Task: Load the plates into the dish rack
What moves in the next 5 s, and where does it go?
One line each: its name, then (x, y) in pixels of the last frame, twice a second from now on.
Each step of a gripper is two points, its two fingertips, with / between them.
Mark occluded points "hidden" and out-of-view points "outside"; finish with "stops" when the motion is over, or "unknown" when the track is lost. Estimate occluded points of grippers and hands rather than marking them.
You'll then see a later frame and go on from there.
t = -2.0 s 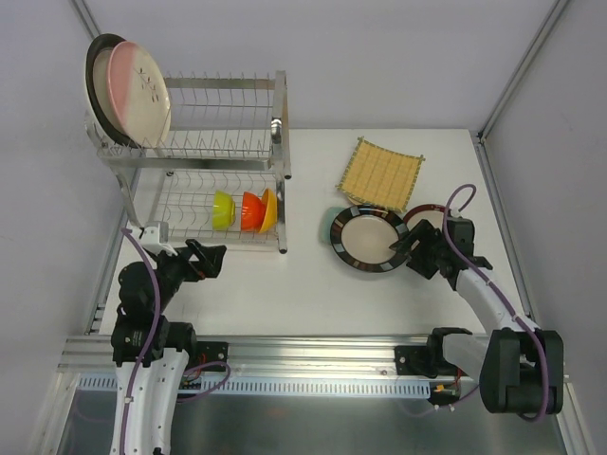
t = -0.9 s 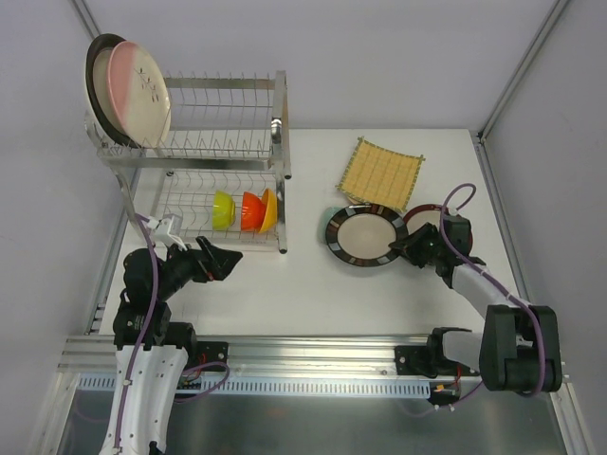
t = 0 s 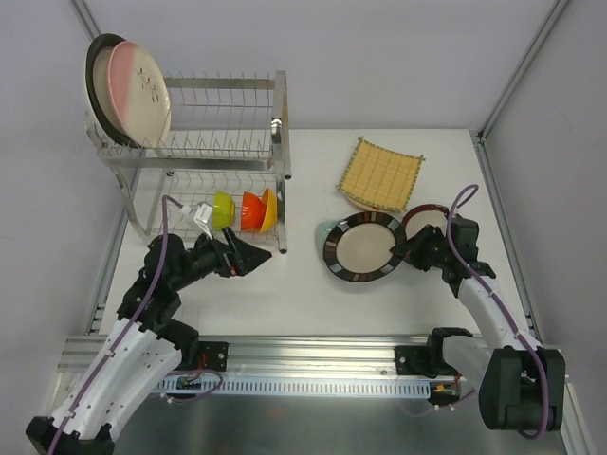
striped-rim cream plate: (365, 246) (351, 240) (339, 235) (335, 237) (333, 239) (328, 247) (322, 254) (322, 238) (325, 163) (282, 66) (202, 52)
robot's left gripper: (252, 251)/(270, 251) (276, 249)/(299, 248) (285, 243)/(311, 239) (295, 238)/(310, 235) (305, 236)/(307, 236) (299, 242)/(302, 242) (297, 241)/(299, 242) (298, 215)/(300, 218) (297, 136)/(300, 139) (251, 39)/(255, 41) (166, 20)/(171, 21)
robot's right gripper: (392, 249)/(393, 249) (384, 242)/(384, 242) (368, 231)/(368, 231) (365, 231)/(365, 231) (365, 232)/(365, 232) (361, 240)/(368, 242) (365, 237)/(381, 243) (374, 235)/(395, 245) (374, 236)/(396, 245) (373, 237)/(395, 246) (371, 240)/(393, 250)

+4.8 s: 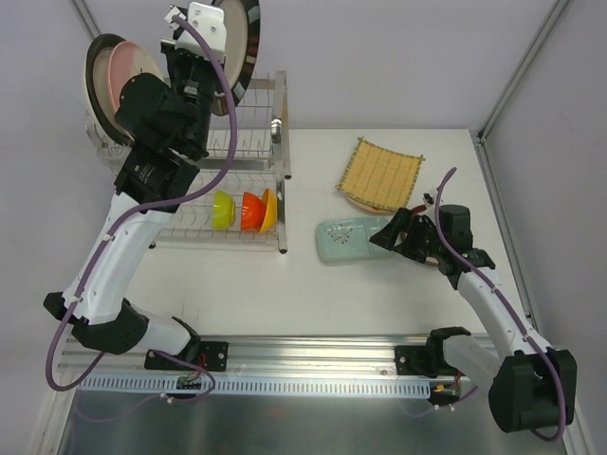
striped-rim cream plate: (233, 49) (170, 55) (142, 80) (146, 84) (149, 88) stops
robot's left gripper: (203, 25)/(207, 26) (137, 19)/(142, 20) (123, 45)/(127, 46) (134, 68)/(138, 69) (131, 71)/(134, 72) (128, 73)/(134, 74) (115, 70)/(144, 74) (97, 65)/(150, 69) (134, 137)/(181, 144) (199, 219)/(228, 228) (211, 243)/(237, 247)
robot's right gripper: (372, 239)/(394, 247) (370, 241)/(393, 250) (370, 242)/(392, 252) (369, 243)/(391, 252) (369, 243)/(391, 252) (369, 243)/(390, 252) (369, 243)/(390, 252) (369, 243)/(391, 252) (375, 238)/(399, 247) (386, 237)/(412, 248) (396, 230)/(418, 246)

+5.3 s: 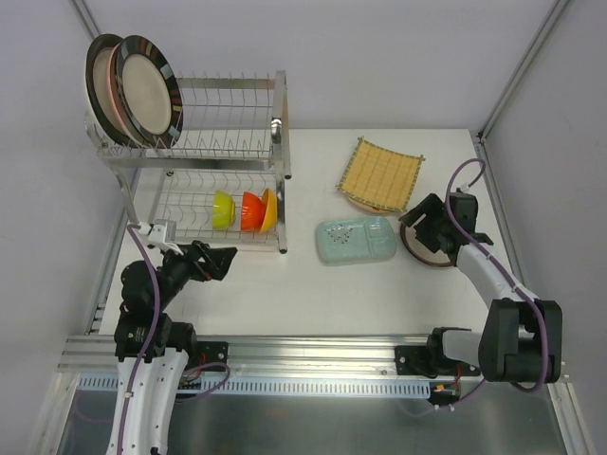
square woven bamboo plate: (381, 175) (381, 175) (381, 175) (381, 175) (380, 174) (386, 191) (389, 197) (389, 197) (389, 197) (389, 197) (384, 194)
robot's right gripper: (402, 219)/(417, 235) (406, 203)/(414, 215) (401, 202)/(408, 213) (401, 204)/(403, 207) (407, 196)/(408, 198) (418, 209)/(418, 211) (417, 223)/(419, 227) (414, 223)/(420, 237) (417, 216)/(423, 230) (414, 212)/(418, 221) (414, 208)/(415, 209)

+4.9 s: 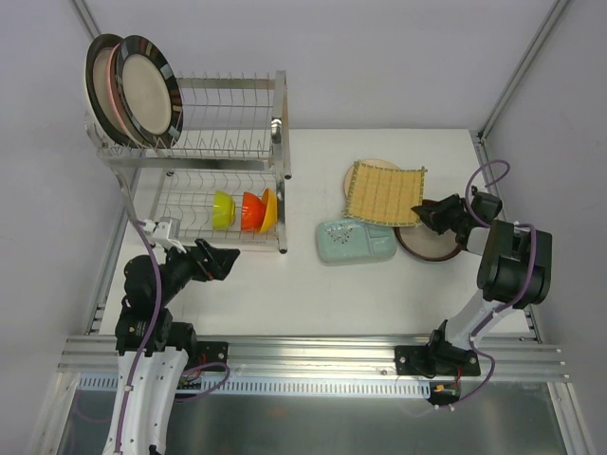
square woven bamboo plate: (384, 194) (386, 191) (386, 181) (375, 194) (368, 197) (360, 192) (358, 193) (358, 195) (354, 202) (348, 175) (324, 109)
robot's left gripper: (212, 246)/(237, 248) (218, 243)/(240, 243) (229, 240)/(246, 237) (268, 241)/(289, 239) (293, 220)/(319, 218) (304, 202)/(329, 200) (321, 202)/(339, 202) (330, 200)/(334, 200) (329, 198)/(331, 198) (323, 173)/(325, 174) (298, 124)/(301, 125)
robot's right gripper: (414, 208)/(414, 209) (419, 193)/(419, 194) (422, 185)/(422, 186) (411, 203)/(411, 205) (407, 203)/(407, 204) (403, 200)/(402, 201) (403, 199)/(402, 200) (400, 204)/(399, 204) (396, 210)/(392, 218) (388, 219)/(389, 232) (384, 230)/(390, 243)

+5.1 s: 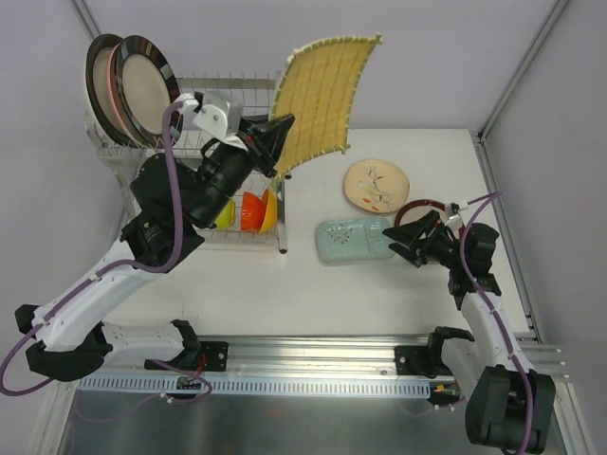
square woven bamboo plate: (321, 101) (235, 49) (174, 41) (170, 43) (166, 46) (172, 52) (178, 59) (175, 63) (175, 66) (178, 69) (182, 72)
robot's left gripper: (289, 112)/(292, 113) (206, 52)/(210, 53) (142, 42)/(146, 42) (137, 48)/(140, 48) (149, 51)/(152, 51) (158, 58)/(161, 59) (162, 64)/(165, 65) (159, 71)/(162, 72) (162, 83)/(164, 83) (163, 93)/(166, 93) (168, 106)/(174, 107)

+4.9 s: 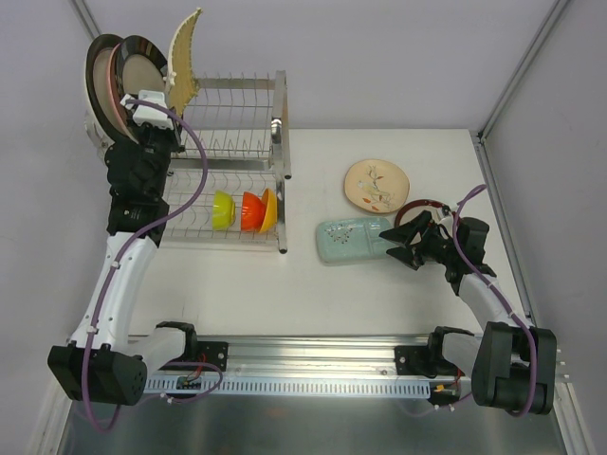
square woven bamboo plate: (182, 72) (182, 73) (175, 73) (170, 77) (165, 80) (165, 80) (165, 80) (166, 80) (163, 81) stops
robot's left gripper: (168, 105)/(173, 106) (162, 109)/(175, 109) (153, 105)/(167, 103) (141, 98)/(161, 93) (129, 88)/(151, 80) (124, 90)/(152, 77) (123, 91)/(147, 78) (129, 100)/(150, 85) (135, 108)/(150, 95) (132, 111)/(147, 95) (113, 120)/(137, 93)

